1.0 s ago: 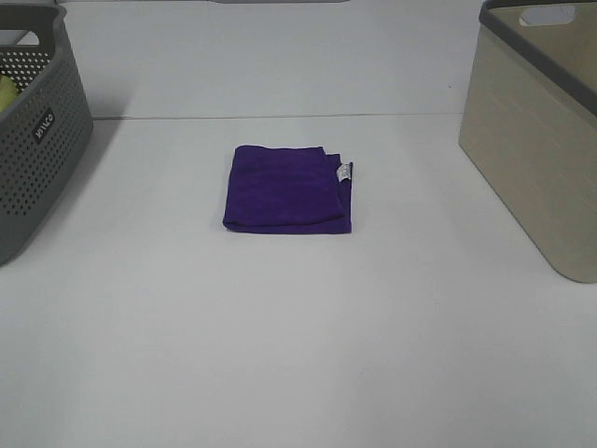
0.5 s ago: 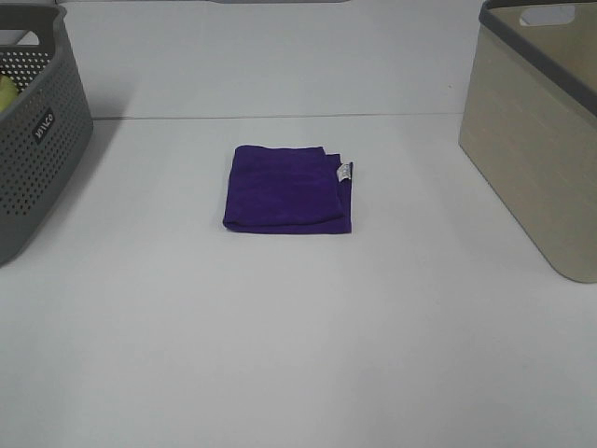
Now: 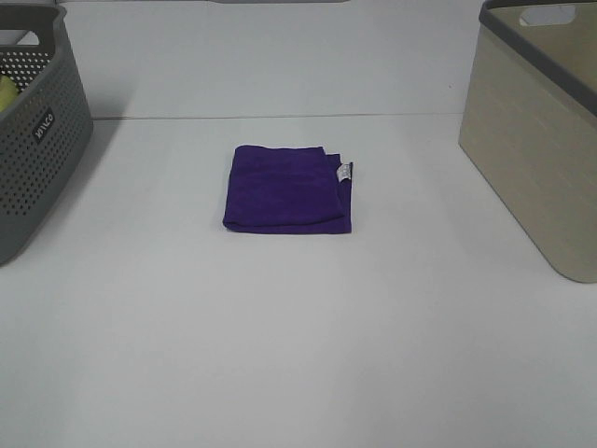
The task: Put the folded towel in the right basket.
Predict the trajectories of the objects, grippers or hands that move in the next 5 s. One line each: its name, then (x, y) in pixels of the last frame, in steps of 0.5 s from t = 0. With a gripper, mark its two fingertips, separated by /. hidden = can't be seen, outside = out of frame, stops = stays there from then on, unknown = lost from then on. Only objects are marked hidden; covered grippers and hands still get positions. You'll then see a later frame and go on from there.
black gripper: outside outside outside outside outside outside outside (397, 67)/(482, 95) (343, 127)/(412, 152) (330, 173)/(390, 198) (305, 175)/(365, 196)

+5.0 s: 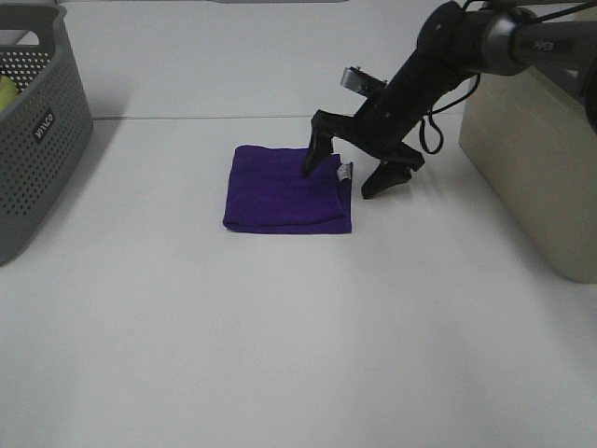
folded purple towel: (287, 190) (273, 174) (259, 158) (262, 103) hidden hidden hidden hidden hidden hidden hidden
black gripper: (305, 175)/(365, 196) (280, 149)/(322, 161) (255, 122)/(279, 126) (247, 62)/(262, 63) outside outside outside outside outside outside outside

